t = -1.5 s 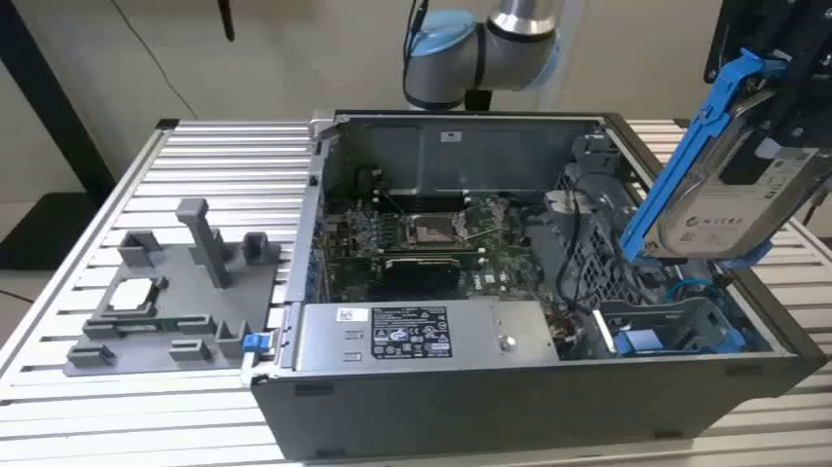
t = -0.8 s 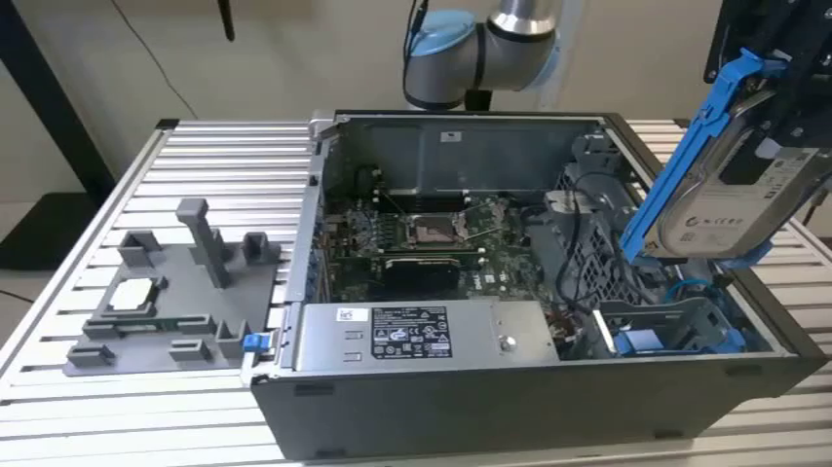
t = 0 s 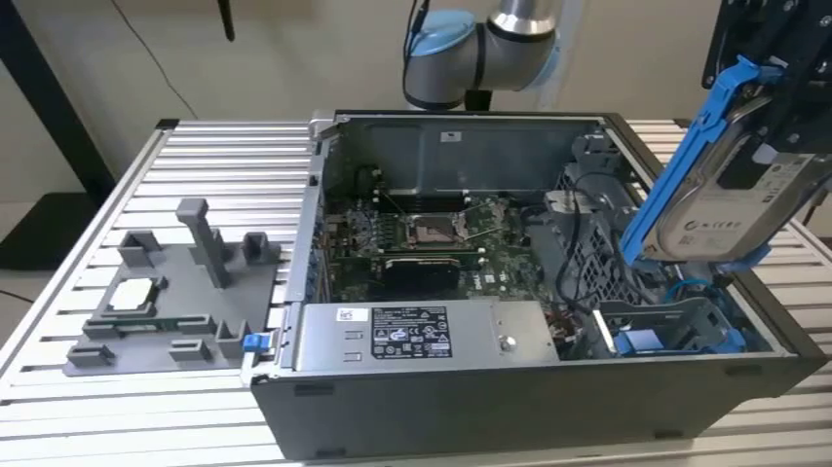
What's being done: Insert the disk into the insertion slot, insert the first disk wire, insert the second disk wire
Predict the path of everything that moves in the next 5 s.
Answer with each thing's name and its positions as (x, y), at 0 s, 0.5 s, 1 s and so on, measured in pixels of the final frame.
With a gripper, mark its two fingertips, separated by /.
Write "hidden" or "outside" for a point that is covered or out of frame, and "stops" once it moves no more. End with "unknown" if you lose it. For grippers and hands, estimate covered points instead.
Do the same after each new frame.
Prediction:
hard disk in blue caddy: (737, 174) (736, 182) (736, 190) (735, 199) (735, 207) (731, 219) (728, 226) (725, 229) (720, 234) (714, 241) (708, 247)
gripper: (722, 171)/(722, 171) (720, 178)/(720, 178) (719, 185)/(719, 185) (717, 193)/(717, 193) (718, 205)/(718, 205) (717, 219)/(717, 219) (714, 225)/(714, 225) (714, 226)/(714, 226) (707, 232)/(707, 232) (702, 239)/(702, 239) (697, 247)/(697, 247)

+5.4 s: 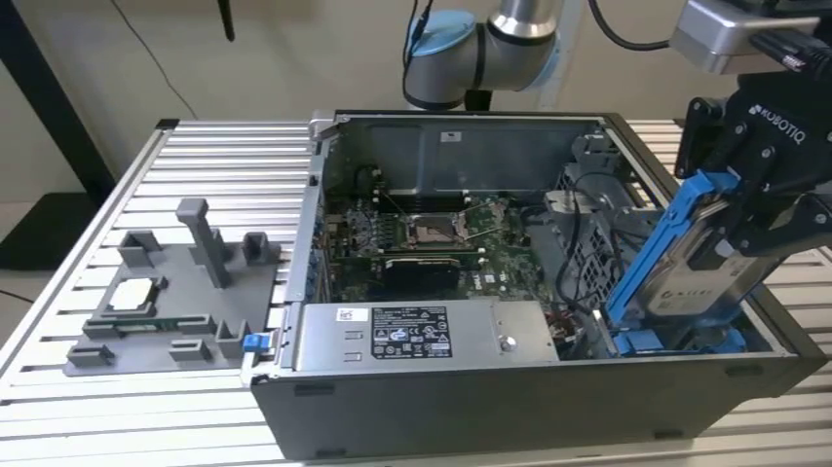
hard disk in blue caddy: (703, 253) (699, 257) (694, 262) (690, 267) (685, 273) (679, 280) (665, 304) (651, 333) stops
gripper: (694, 251)/(694, 251) (690, 255)/(690, 255) (686, 258)/(686, 258) (681, 262)/(681, 262) (675, 266)/(675, 266) (671, 270)/(671, 270) (653, 222)/(708, 304) (653, 221)/(708, 303) (659, 217)/(714, 299) (664, 210)/(720, 289) (656, 208)/(708, 284)

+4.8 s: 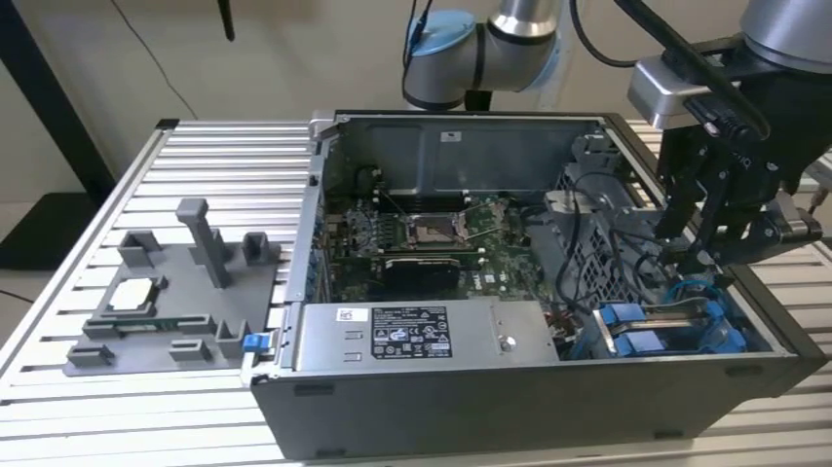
gripper: (659, 207)/(712, 283) (655, 209)/(707, 285) (656, 209)/(707, 284) (657, 209)/(709, 284) (658, 209)/(710, 284) (658, 209)/(709, 285) (658, 209)/(709, 285) (658, 209)/(709, 285) (676, 254)/(676, 254) stops

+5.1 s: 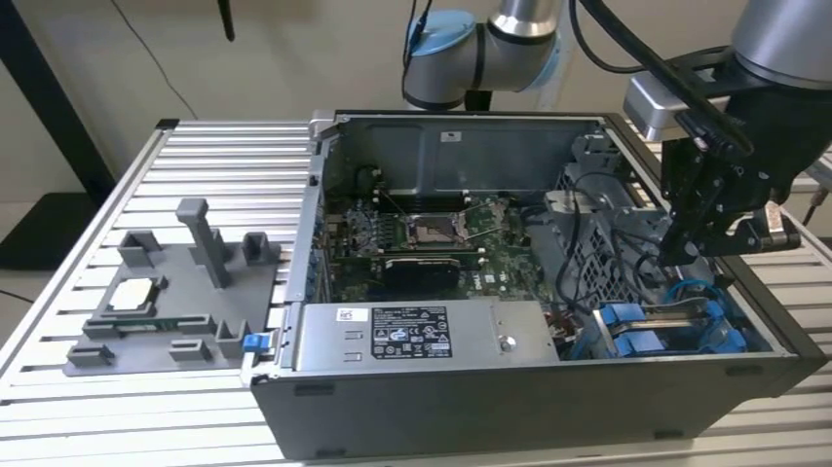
gripper: (675, 254)/(675, 254) (676, 258)/(676, 258) (679, 263)/(679, 263) (686, 268)/(686, 268) (692, 273)/(692, 273) (694, 274)/(694, 274) (695, 275)/(695, 275) (697, 278)/(697, 278) (695, 282)/(695, 282) stops

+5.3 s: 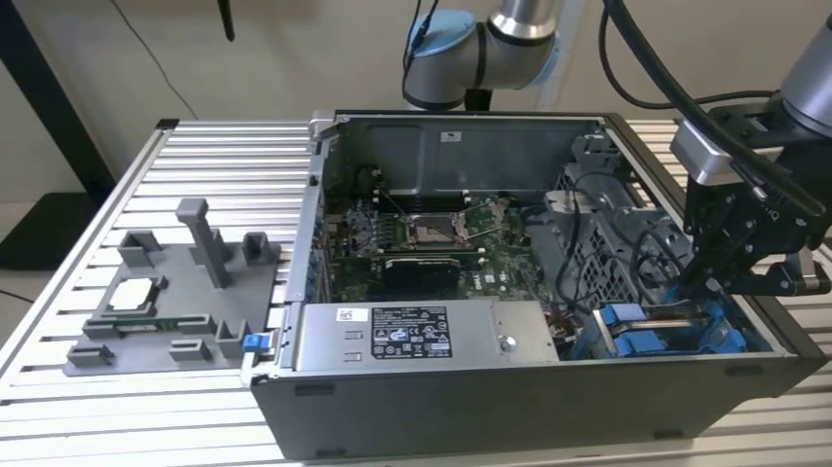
gripper: (693, 287)/(693, 287) (693, 288)/(693, 288) (691, 290)/(691, 290) (689, 294)/(689, 294) (690, 294)/(690, 294) (689, 296)/(689, 296) (688, 298)/(688, 298) (687, 300)/(687, 300) (685, 303)/(685, 303) (671, 257)/(720, 335) (678, 245)/(731, 324)

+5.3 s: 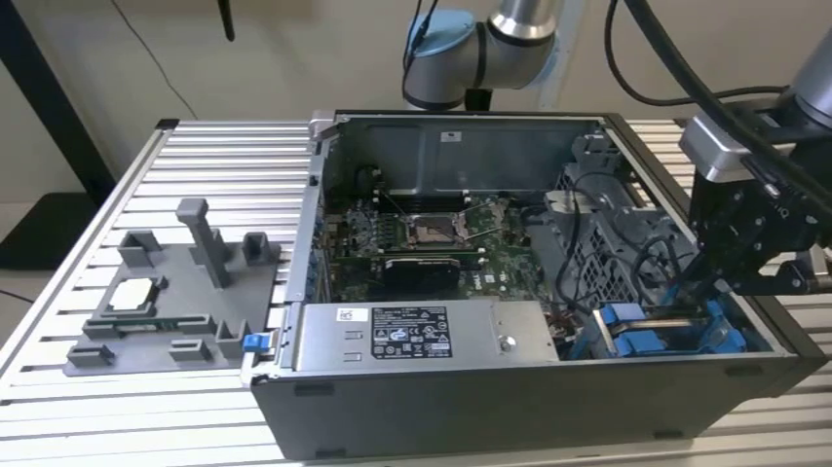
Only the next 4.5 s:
gripper: (682, 240)/(736, 320) (683, 238)/(738, 318) (684, 237)/(738, 317) (686, 233)/(742, 313) (700, 232)/(757, 312) (714, 231)/(773, 310) (718, 231)/(778, 310) (717, 232)/(776, 311) (713, 230)/(769, 309) (708, 229)/(762, 308)

